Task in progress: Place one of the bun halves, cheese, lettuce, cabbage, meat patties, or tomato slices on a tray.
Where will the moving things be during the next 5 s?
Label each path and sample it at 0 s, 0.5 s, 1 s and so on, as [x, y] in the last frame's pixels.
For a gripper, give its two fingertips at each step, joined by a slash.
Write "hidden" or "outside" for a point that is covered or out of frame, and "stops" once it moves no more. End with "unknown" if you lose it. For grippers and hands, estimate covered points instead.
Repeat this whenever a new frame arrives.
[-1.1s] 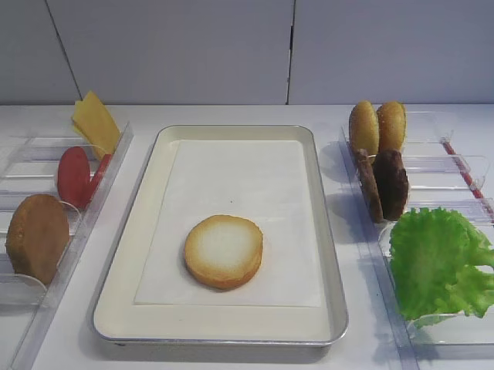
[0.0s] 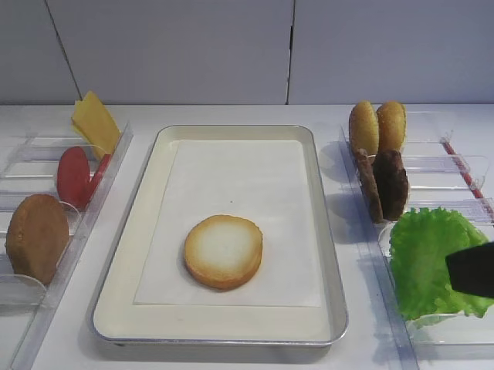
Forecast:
green lettuce leaf: [433, 263] [433, 263] [433, 263] [433, 263] [410, 227] [385, 189] [255, 208] [183, 233] [206, 245] [219, 247] [222, 246]
robot's right gripper: [467, 272]/outside [424, 241]/[471, 254] [408, 238]/[444, 249] [423, 238]/[438, 243] [429, 226]/[433, 228] [405, 149]/[409, 151] [220, 168]/[224, 169] [175, 206]/[179, 206] [225, 220]/[229, 219] [235, 218]/[239, 217] [214, 243]/[257, 219]

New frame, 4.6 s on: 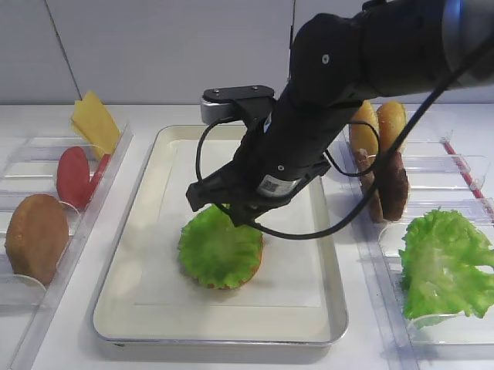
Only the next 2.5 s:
robot's right gripper: [234, 220]/[240, 218] [231, 238]/[274, 210] [346, 96]/[398, 76] [492, 108]/outside outside outside

